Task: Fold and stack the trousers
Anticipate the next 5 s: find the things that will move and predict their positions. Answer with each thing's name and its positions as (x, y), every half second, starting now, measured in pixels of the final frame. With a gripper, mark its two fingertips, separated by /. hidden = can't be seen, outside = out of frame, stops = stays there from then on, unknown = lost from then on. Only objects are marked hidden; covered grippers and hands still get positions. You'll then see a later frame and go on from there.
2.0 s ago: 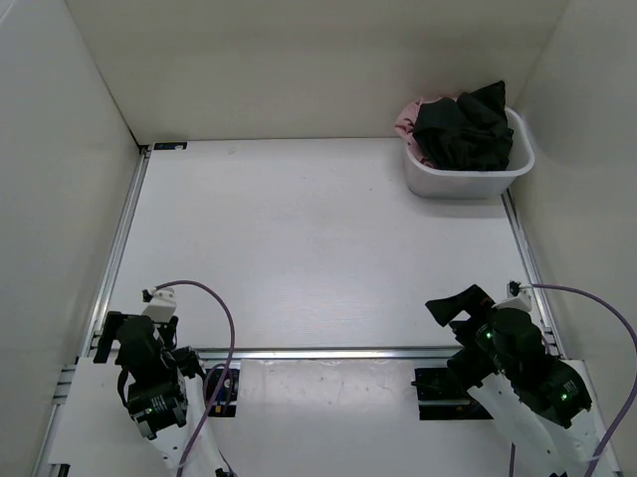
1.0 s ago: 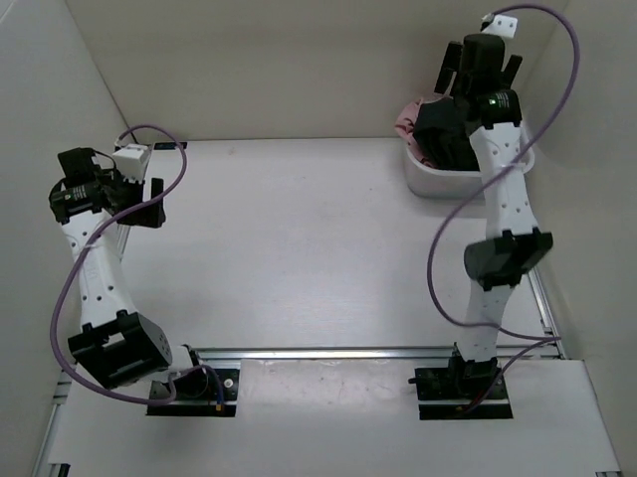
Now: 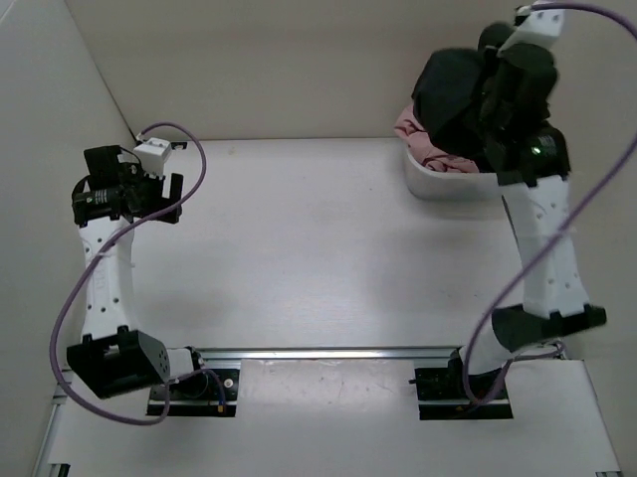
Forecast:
black trousers: (468, 99) (366, 143) (296, 235) (296, 235) (300, 238) (306, 253) (299, 286) (299, 284) (302, 284) (305, 281) (294, 216)
robot's left gripper: (147, 201)/(181, 209) (119, 207)/(161, 216) (156, 225)/(186, 239) (272, 247)/(287, 265) (258, 246)/(259, 247) (206, 291)/(208, 292) (170, 284)/(197, 298) (193, 255)/(219, 265) (224, 233)/(246, 242) (236, 244)/(237, 245) (125, 204)/(126, 204)
robot's right gripper: (495, 69)/(498, 69) (358, 132)/(362, 131) (336, 223)/(365, 222) (331, 237)/(353, 243) (356, 250)/(356, 250) (392, 303)/(392, 303) (411, 304)/(431, 319) (407, 304)/(407, 304) (414, 304)/(414, 304) (425, 296)/(425, 296) (471, 230)/(471, 230)

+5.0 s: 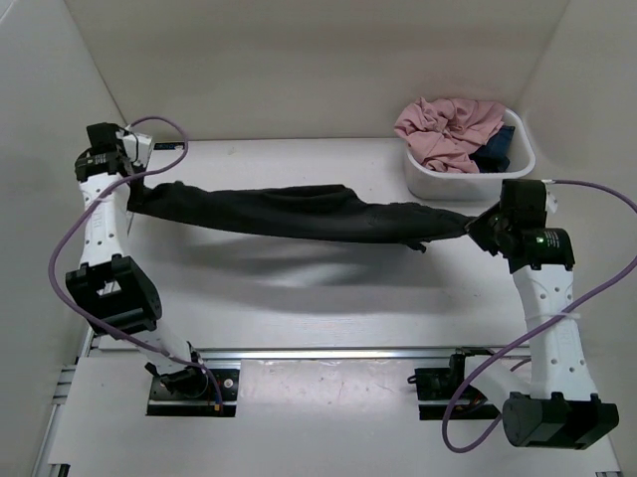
black trousers: (294, 215) (299, 264) (293, 271) (290, 275) (294, 276) (294, 278) (291, 276) (281, 253) (280, 265) (296, 268) (291, 268)
robot's left gripper: (127, 201)/(128, 202) (120, 252)/(130, 255) (115, 216)/(137, 221) (100, 295)/(128, 295) (124, 281)/(145, 278) (115, 288)/(136, 286) (132, 304)/(133, 304) (77, 222)/(78, 222) (82, 246)/(82, 246) (128, 227)/(142, 228) (88, 270)/(117, 268)
robot's right gripper: (471, 230)/(471, 230) (459, 258)/(459, 258) (467, 238)/(467, 238) (470, 262)/(470, 262) (475, 276)/(475, 276) (477, 276)/(477, 276) (477, 275)/(477, 275) (482, 207)/(482, 207) (489, 246)/(489, 246) (471, 260)/(471, 260) (470, 262)/(470, 262)

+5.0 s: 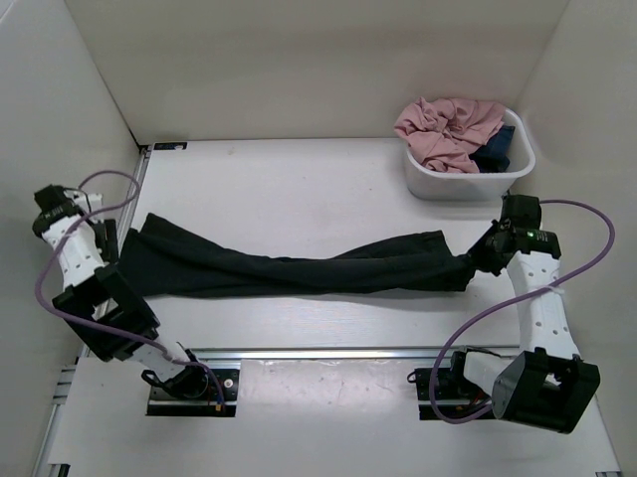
black trousers: (291, 268) (291, 268) (292, 266) (291, 263) (293, 278) (305, 268) (313, 252) (304, 214) (313, 268) (308, 274) (303, 275)
robot's left gripper: (85, 265)/(114, 262) (106, 297)/(132, 290) (131, 288)/(133, 287) (101, 276)/(102, 275) (107, 315)/(109, 315) (155, 302)/(157, 302) (154, 266)/(155, 266) (121, 213)/(123, 214) (130, 338)/(132, 338) (99, 329)/(106, 329) (84, 273)/(108, 277)
robot's right gripper: (470, 261)/(470, 261) (470, 267)/(470, 267) (470, 268)/(470, 268) (489, 218)/(489, 218) (470, 285)/(470, 285) (473, 232)/(473, 232) (459, 268)/(459, 268) (494, 230)/(494, 230) (449, 329)/(449, 329) (469, 326)/(473, 336) (485, 273)/(500, 299)

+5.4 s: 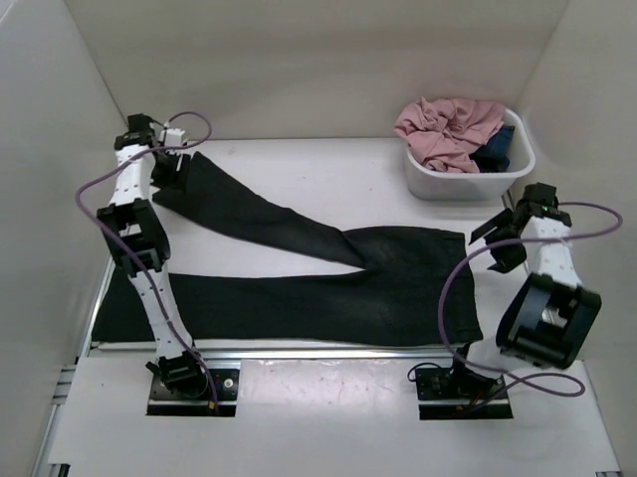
black trousers: (299, 275) (299, 277) (295, 282) (293, 282) (293, 281) (294, 283) (301, 295) (304, 299) stops
robot's left gripper: (164, 188)/(185, 193) (195, 195)/(209, 199) (182, 230)/(199, 235) (176, 171)/(201, 173) (161, 195)/(187, 190) (174, 195)/(176, 195) (120, 238)/(121, 238) (134, 321)/(156, 320) (115, 285)/(144, 284) (110, 286)/(136, 280) (135, 288)/(137, 288)
robot's right gripper: (473, 245)/(489, 266) (453, 234)/(470, 253) (457, 253)/(457, 253) (457, 253)/(457, 253) (458, 255)/(458, 255) (459, 253)/(459, 253) (464, 251)/(464, 251) (465, 256)/(465, 256) stops

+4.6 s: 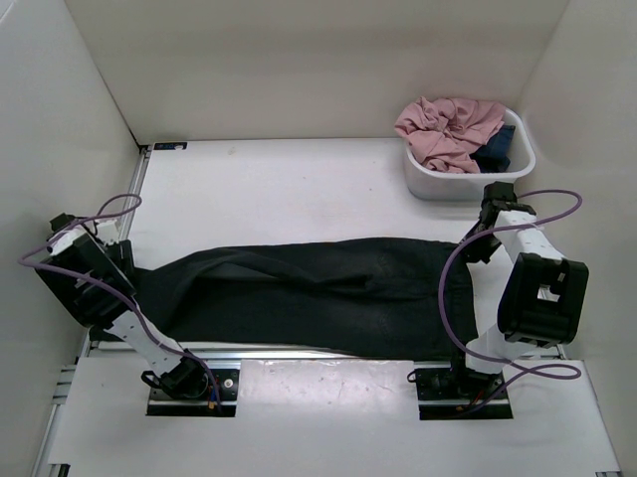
black trousers: (304, 300) (295, 297) (283, 289) (284, 288) (289, 285) (294, 283) (293, 296) (291, 307) stops
robot's left gripper: (117, 285)/(138, 280) (134, 288)/(135, 288) (101, 196)/(103, 196) (124, 291)/(125, 291) (130, 298)/(131, 299) (137, 309)/(138, 309) (135, 309)/(137, 310) (135, 303)/(136, 304) (135, 303)/(136, 304) (128, 293)/(129, 293) (103, 260)/(104, 260)
robot's right gripper: (465, 260)/(465, 260) (465, 260)/(465, 260) (474, 227)/(474, 227) (461, 279)/(472, 291) (464, 222)/(479, 244) (439, 237)/(453, 254) (444, 284)/(445, 285) (466, 242)/(479, 265) (441, 255)/(456, 273) (445, 264)/(446, 264) (460, 250)/(462, 251)

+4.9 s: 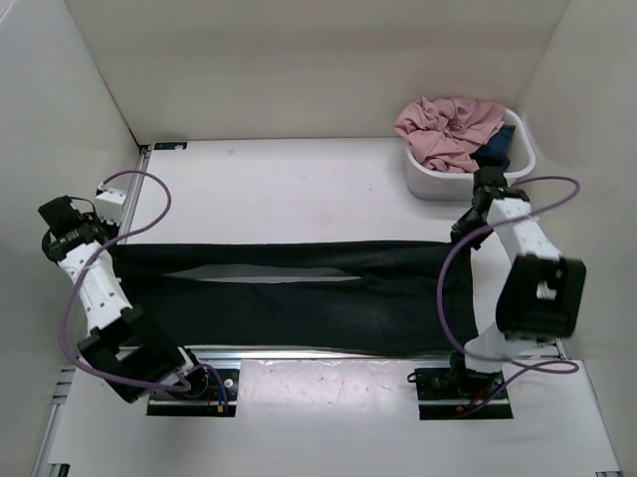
black trousers: (291, 301) (289, 310) (289, 314) (288, 314) (286, 312) (284, 312) (284, 314) (285, 320) stops
robot's left gripper: (105, 250)/(106, 250) (136, 334)/(138, 334) (136, 337)/(137, 337) (129, 331)/(130, 331) (92, 270)/(94, 271) (96, 255)/(98, 256) (99, 267)/(100, 268) (99, 335)/(100, 336) (69, 338)/(89, 342) (68, 317)/(89, 325) (116, 323)/(132, 329)
robot's right gripper: (457, 246)/(458, 247) (456, 302)/(462, 310) (456, 294)/(469, 317) (440, 303)/(451, 326) (458, 288)/(458, 288) (455, 306)/(455, 306) (453, 301)/(453, 301) (450, 327)/(450, 327) (459, 300)/(475, 319) (460, 279)/(477, 296) (421, 309)/(430, 317)

